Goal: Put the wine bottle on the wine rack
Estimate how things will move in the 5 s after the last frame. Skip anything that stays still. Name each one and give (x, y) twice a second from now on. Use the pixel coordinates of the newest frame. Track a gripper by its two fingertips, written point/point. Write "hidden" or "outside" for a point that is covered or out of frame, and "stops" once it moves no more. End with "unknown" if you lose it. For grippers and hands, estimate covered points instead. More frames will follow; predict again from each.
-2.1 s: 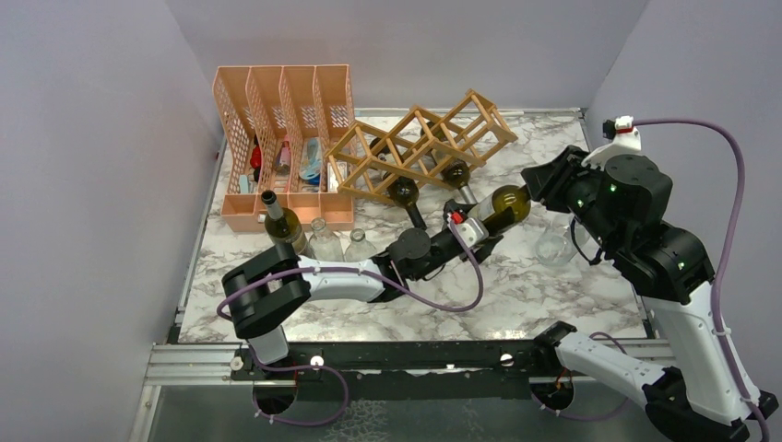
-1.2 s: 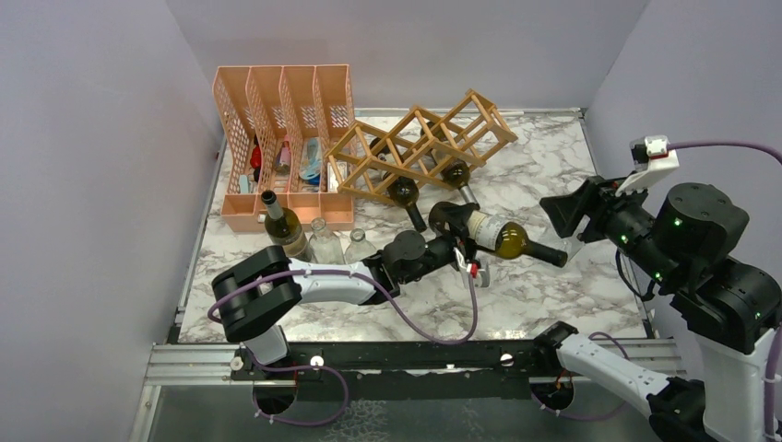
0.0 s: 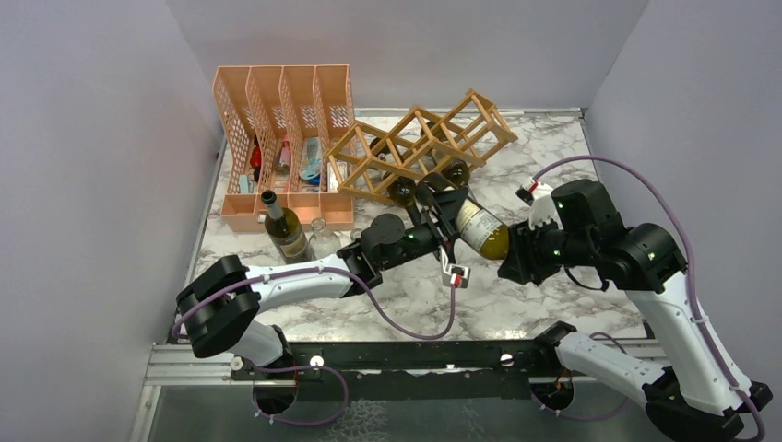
green wine bottle with white label: (470, 221) (468, 217) (467, 215) (477, 202) (487, 197) (478, 197) (461, 199) (450, 196) (442, 190) (429, 170) (421, 155)
robot's left gripper: (469, 191)/(466, 212) (470, 192)/(464, 213) (468, 186)/(463, 208) (468, 175)/(465, 203) (447, 157)/(455, 189) (379, 128)/(423, 154) (366, 142)/(410, 165) (367, 153)/(409, 177) stops
robot's right gripper: (500, 272)/(514, 265) (492, 271)/(503, 265) (490, 270)/(498, 265) (494, 260)/(503, 256) (505, 249)/(516, 247) (489, 258)/(498, 256) (470, 255)/(479, 253) (459, 247)/(468, 245) (450, 240)/(459, 239) (440, 218)/(448, 216) (437, 204)/(445, 201)

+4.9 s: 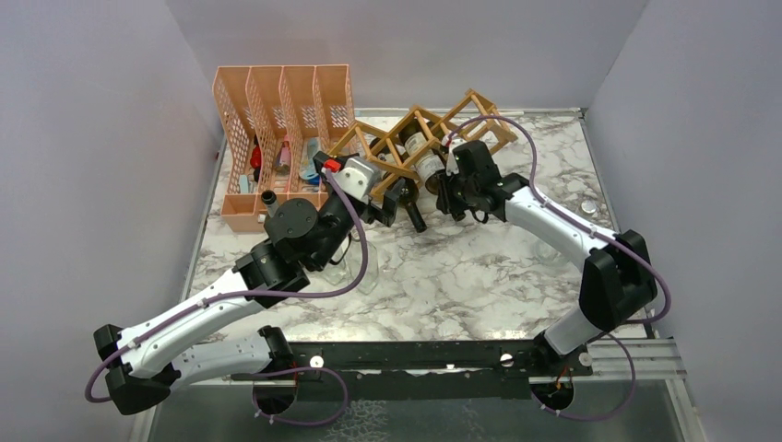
clear glass bottle: (363, 263) (363, 263) (363, 263) (363, 263) (363, 263) (363, 263) (363, 263) (374, 261) (402, 258) (430, 255) (447, 252)
robot's left gripper: (361, 154)/(403, 179) (360, 155)/(403, 180) (360, 155)/(402, 180) (360, 156)/(402, 181) (347, 152)/(391, 176) (340, 146)/(386, 171) (330, 139)/(377, 165) (322, 139)/(370, 164) (326, 144)/(373, 168) (346, 164)/(388, 190) (413, 218)/(434, 256)
robot's right gripper: (437, 205)/(446, 203) (433, 196)/(442, 193) (426, 182)/(439, 177) (430, 174)/(454, 165) (436, 191)/(455, 179) (392, 232)/(403, 212) (358, 252)/(364, 229) (348, 248)/(351, 237) (363, 242)/(367, 231) (425, 226)/(432, 216) (451, 222)/(460, 214)

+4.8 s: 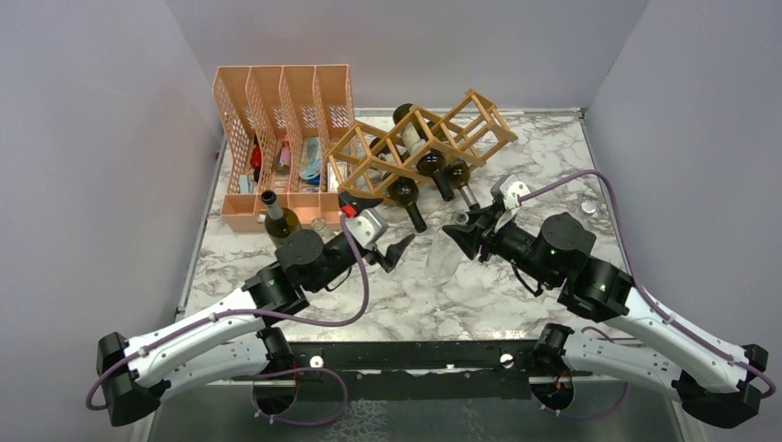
clear glass bottle: (446, 253) (449, 251) (452, 249) (453, 245) (456, 239) (454, 217) (451, 212) (448, 212) (448, 213) (460, 204) (455, 207)
robot's left gripper: (385, 200)/(414, 234) (431, 229)/(446, 269) (442, 235)/(455, 273) (451, 242)/(458, 265) (447, 226)/(453, 251) (451, 198)/(453, 216) (455, 198)/(452, 212) (454, 200)/(449, 216) (452, 201)/(447, 218) (447, 188)/(444, 223) (382, 149)/(418, 183)
robot's right gripper: (445, 224)/(454, 215) (454, 221)/(463, 213) (456, 222)/(465, 213) (460, 221)/(469, 212) (472, 225)/(489, 209) (471, 242)/(493, 226) (458, 241)/(481, 227) (453, 242)/(476, 229) (453, 240)/(473, 229) (462, 232)/(484, 224) (461, 233)/(483, 225)

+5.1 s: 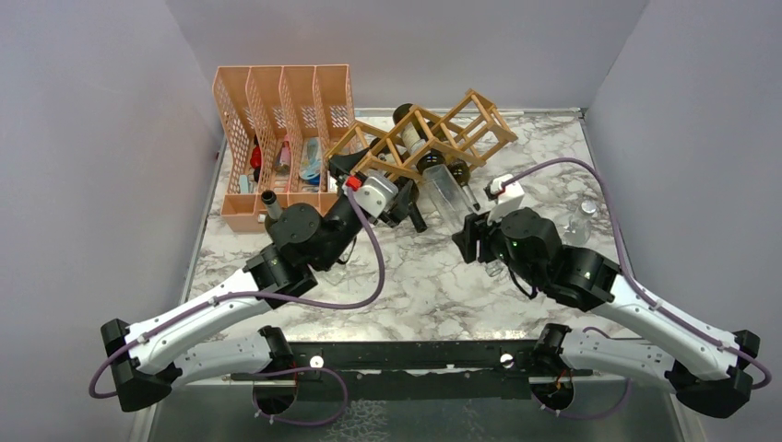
clear glass bottle: (453, 209) (411, 212) (398, 212) (391, 209) (380, 199) (364, 183) (360, 176) (359, 171) stops
robot's left gripper: (371, 149)/(411, 180) (346, 151)/(391, 175) (345, 155)/(389, 179) (345, 156)/(389, 180) (345, 158)/(388, 181) (336, 158)/(381, 181) (332, 159)/(377, 180) (331, 160)/(376, 182) (331, 161)/(376, 182) (322, 158)/(369, 179) (333, 160)/(378, 182)
robot's right gripper: (455, 234)/(477, 226) (411, 238)/(430, 230) (394, 233)/(413, 227) (389, 227)/(408, 222) (377, 217)/(396, 213) (365, 199)/(385, 197) (365, 188)/(384, 188) (362, 183)/(382, 183) (362, 181)/(388, 179) (402, 158)/(430, 154) (494, 162)/(530, 164)

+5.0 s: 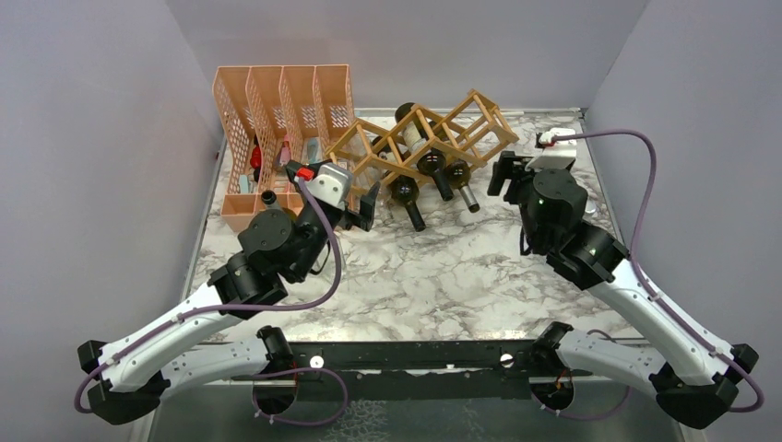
clear glass bottle: (329, 253) (329, 253) (329, 253) (329, 253) (340, 253) (352, 253) (386, 246) (425, 239) (451, 233) (454, 231) (462, 231)
robot's left gripper: (334, 160)/(379, 182) (337, 161)/(381, 184) (315, 147)/(364, 167) (302, 147)/(351, 165) (299, 148)/(349, 165) (300, 149)/(350, 166) (329, 161)/(374, 185) (390, 196)/(420, 228) (433, 226)/(448, 266) (446, 228)/(455, 253) (447, 212)/(452, 237)
robot's right gripper: (498, 162)/(533, 164) (482, 179)/(513, 171) (381, 234)/(393, 211) (321, 241)/(332, 217) (308, 235)/(312, 225) (334, 232)/(339, 222) (404, 225)/(411, 215) (453, 211)/(463, 205) (457, 200)/(467, 193) (465, 205)/(474, 198) (476, 227)/(500, 208)

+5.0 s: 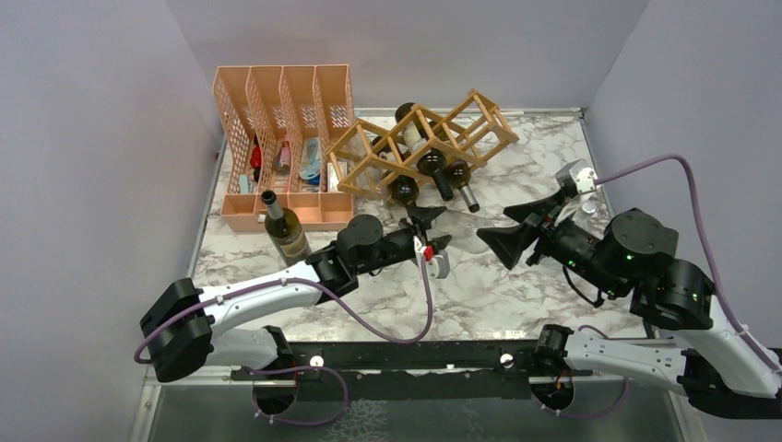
clear glass bottle: (463, 231) (464, 223) (458, 224) (455, 225) (463, 211) (491, 197) (484, 193) (493, 187) (496, 178) (494, 166) (490, 155)
robot's left gripper: (448, 210)/(452, 234) (453, 195)/(452, 214) (454, 196)/(450, 213) (452, 199)/(447, 215) (450, 187)/(445, 214) (417, 163)/(437, 203) (389, 155)/(425, 190) (376, 160)/(416, 188) (372, 171)/(410, 198) (373, 174)/(411, 201) (377, 178)/(414, 205)
robot's right gripper: (478, 227)/(502, 208) (473, 230)/(500, 212) (462, 248)/(490, 231) (455, 254)/(476, 241) (463, 248)/(484, 236) (488, 233)/(512, 225) (483, 224)/(507, 217) (488, 213)/(510, 210) (490, 202)/(511, 200) (488, 189)/(509, 186) (487, 181)/(507, 177)

